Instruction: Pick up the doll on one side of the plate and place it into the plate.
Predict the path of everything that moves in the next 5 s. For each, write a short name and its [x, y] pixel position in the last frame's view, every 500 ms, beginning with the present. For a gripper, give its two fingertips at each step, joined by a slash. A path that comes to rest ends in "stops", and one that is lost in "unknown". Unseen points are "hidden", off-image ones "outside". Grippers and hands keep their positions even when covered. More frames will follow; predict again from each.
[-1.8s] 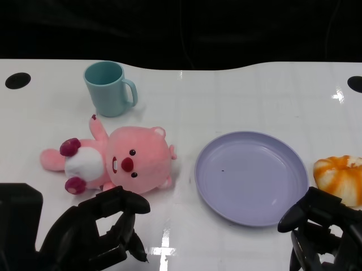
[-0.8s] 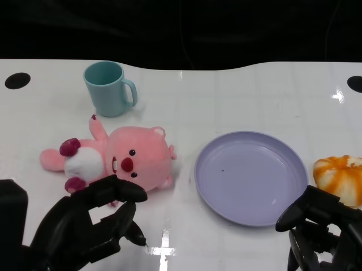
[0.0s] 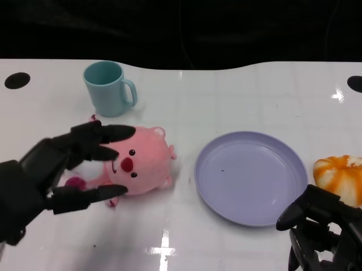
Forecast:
pink plush doll: [113, 161] [113, 161] [113, 161] [112, 160] [112, 157] [112, 155] [112, 158] [112, 163] [111, 167] [117, 154] [152, 143]
left gripper: [127, 189]/[135, 130] [110, 184]/[118, 111] [99, 181]/[110, 108] [96, 179]/[107, 116] [96, 176]/[106, 126] [95, 173]/[105, 137] [95, 175]/[105, 141] [95, 179]/[105, 142] [95, 183]/[105, 144] [100, 170]/[111, 126] [136, 160]/[148, 112]
right gripper: [291, 230]/[277, 228] [291, 231]/[276, 229] [289, 232]/[275, 230] [289, 235]/[276, 232] [289, 237]/[276, 234] stops

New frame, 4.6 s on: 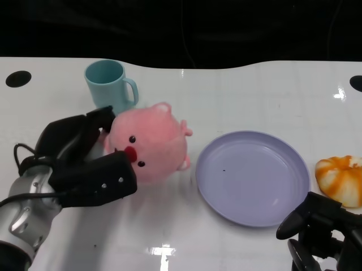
pink plush doll: [118, 151] [160, 141] [218, 143] [242, 156] [259, 167] [251, 172] stops
left gripper: [102, 167]/[113, 122] [145, 158]/[157, 110] [204, 161]/[215, 113] [226, 170]/[236, 125] [242, 179]/[253, 133] [238, 181]/[251, 116] [231, 172]/[245, 100] [211, 174]/[225, 116] [186, 175]/[202, 137] [153, 184]/[169, 183] [139, 202]/[145, 203]
right gripper: [289, 239]/[277, 236] [289, 240]/[276, 237] [286, 242]/[272, 239] [280, 244]/[266, 242] [276, 246]/[261, 244] [279, 245]/[265, 242] [281, 244]/[268, 241] [283, 243]/[270, 240] [284, 241]/[271, 239] stops

